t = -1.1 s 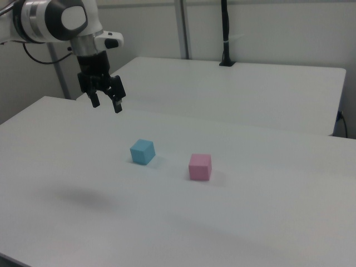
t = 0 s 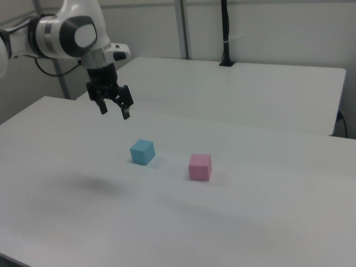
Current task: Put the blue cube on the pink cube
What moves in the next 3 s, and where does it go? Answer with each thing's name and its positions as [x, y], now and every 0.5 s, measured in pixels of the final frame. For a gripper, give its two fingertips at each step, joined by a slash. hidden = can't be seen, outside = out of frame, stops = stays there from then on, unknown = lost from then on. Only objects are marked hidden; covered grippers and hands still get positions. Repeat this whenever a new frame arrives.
blue cube: [142, 152] [142, 152] [147, 150] [156, 146] [165, 142] [186, 149] [199, 153]
gripper: [127, 118]/[107, 114] [138, 140]/[118, 136] [147, 151]/[128, 147] [150, 155]/[136, 152] [172, 144]/[159, 142] [198, 154]/[184, 153] [210, 156]/[194, 154]

